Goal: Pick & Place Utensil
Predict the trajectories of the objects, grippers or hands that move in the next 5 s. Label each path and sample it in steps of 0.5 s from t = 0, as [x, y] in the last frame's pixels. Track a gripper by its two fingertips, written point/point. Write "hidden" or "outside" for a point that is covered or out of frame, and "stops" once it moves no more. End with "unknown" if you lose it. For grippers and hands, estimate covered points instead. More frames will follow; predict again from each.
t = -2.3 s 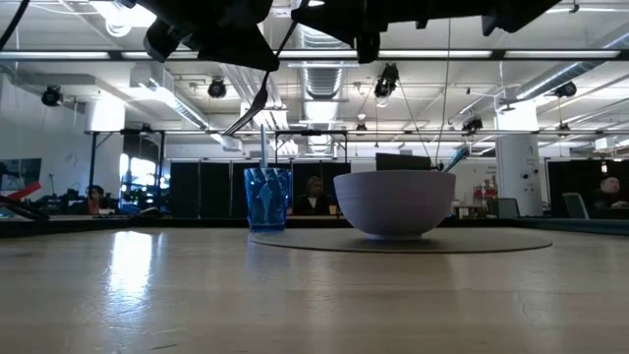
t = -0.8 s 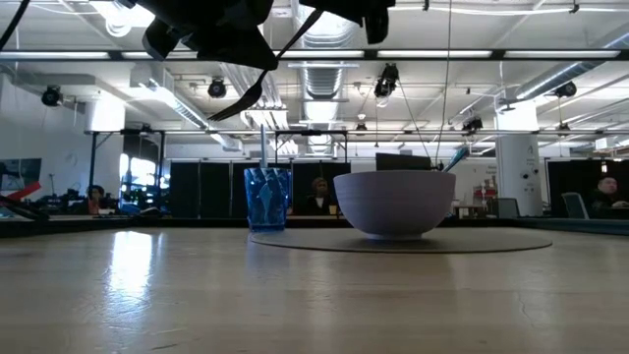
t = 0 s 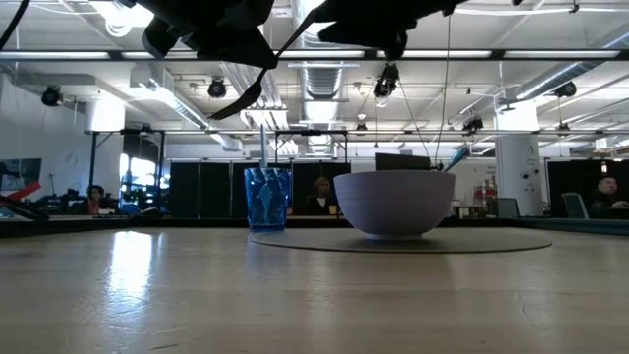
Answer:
metal fork: [265, 70] [265, 70] [265, 70] [266, 73] [271, 81] [294, 87] [337, 61] [361, 31] [359, 48] [353, 80] [355, 118]
robot's left gripper: [273, 51]/[273, 51] [273, 51]/[273, 51] [273, 51]/[273, 51] [274, 53]/[274, 53] [275, 55]/[276, 54] [269, 56]/[284, 53] [270, 56]/[290, 48] [272, 61]/[291, 51] [272, 61]/[290, 52] [272, 62]/[290, 53] [269, 66]/[287, 58]
robot's right gripper: [314, 17]/[321, 35] [294, 31]/[304, 48] [291, 10]/[300, 27] [295, 21]/[296, 22] [294, 21]/[294, 22] [302, 31]/[303, 31] outside outside [363, 8]/[363, 9] [343, 29]/[343, 30] [334, 80]/[334, 81]

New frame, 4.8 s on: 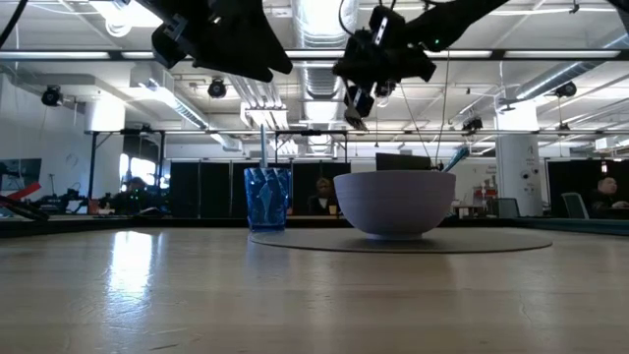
metal fork: [349, 98] [361, 140] [368, 172] [370, 180] [373, 188] [375, 191] [378, 193] [380, 194] stops
robot's right gripper: [334, 65]/[334, 65] [340, 104]/[340, 104] [337, 134]/[337, 134] [335, 150]/[334, 150] [334, 153]/[334, 154] [335, 157]/[335, 158] [341, 160]/[341, 162] [342, 159]/[342, 161] [343, 158]/[342, 165] [345, 149]/[343, 160] [348, 156]/[347, 168]

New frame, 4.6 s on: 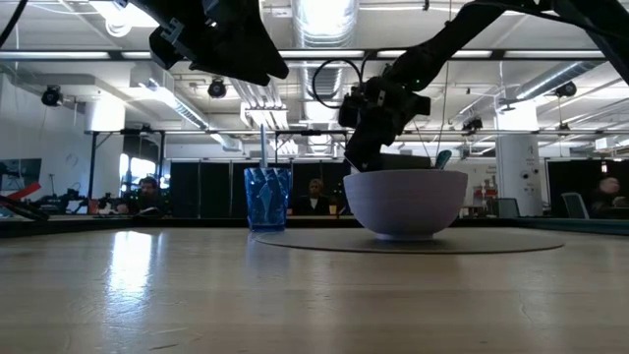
robot's left gripper: [267, 68]/[285, 61] [267, 68]/[285, 61] [267, 68]/[285, 61] [267, 68]/[285, 61] [270, 77]/[287, 70] [265, 66]/[278, 57] [239, 44]/[242, 38] outside [156, 35]/[156, 34] [141, 29]/[141, 29] [124, 0]/[124, 0]
robot's right gripper: [346, 147]/[344, 159] [348, 157]/[347, 168] [352, 157]/[351, 170] [347, 149]/[346, 162] [349, 135]/[348, 149] [361, 81]/[358, 95] [391, 29]/[384, 43] outside/[409, 4] outside outside outside

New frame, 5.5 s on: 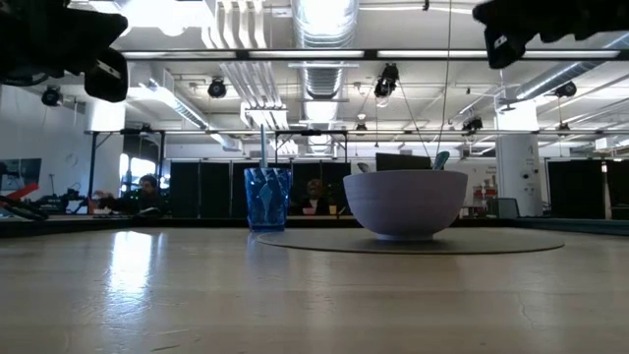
robot's left gripper: [121, 23]/[120, 23] [138, 35]/[138, 35] [139, 52]/[139, 52] [137, 37]/[137, 37] [118, 48]/[118, 48] [117, 59]/[117, 59] stops
robot's right gripper: [474, 8]/[474, 8] [460, 63]/[460, 63] [465, 83]/[465, 83] [481, 68]/[481, 69] [490, 91]/[490, 91] [492, 94]/[492, 94] stops

